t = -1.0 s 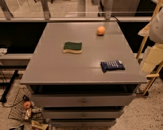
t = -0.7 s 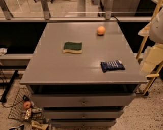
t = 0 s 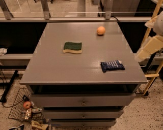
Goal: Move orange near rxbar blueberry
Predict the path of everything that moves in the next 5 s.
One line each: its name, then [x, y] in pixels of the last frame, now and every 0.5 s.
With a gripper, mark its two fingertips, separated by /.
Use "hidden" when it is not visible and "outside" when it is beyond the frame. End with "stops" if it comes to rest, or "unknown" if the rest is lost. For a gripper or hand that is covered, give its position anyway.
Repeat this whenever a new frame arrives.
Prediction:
orange: [101, 30] [101, 30] [101, 30] [101, 30] [101, 30] [101, 30] [101, 30] [101, 30] [101, 30] [103, 31] [105, 31]
robot gripper with yellow fingers: [137, 59]/[145, 24] [124, 43]/[135, 18] [118, 37]/[132, 16] [112, 36]/[127, 18] [98, 35]/[114, 20] [93, 32]/[110, 19] [93, 31]/[107, 21] [95, 31]/[105, 24] [97, 31]/[104, 28] [99, 32]/[105, 27] [101, 33]/[107, 27]

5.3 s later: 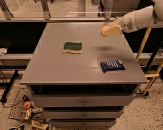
orange: [106, 31] [106, 35] [109, 44] [111, 52] [112, 55] [112, 55] [111, 54] [110, 54] stops
robot gripper with yellow fingers: [103, 34]/[108, 26] [103, 38]/[108, 30] [106, 47]/[110, 39] [109, 56]/[112, 47] [110, 59]/[112, 50] [110, 59]/[112, 50] [109, 58]/[112, 48] [108, 57]/[110, 48] [108, 58]/[110, 48] [108, 59]/[110, 47] [108, 63]/[112, 43]

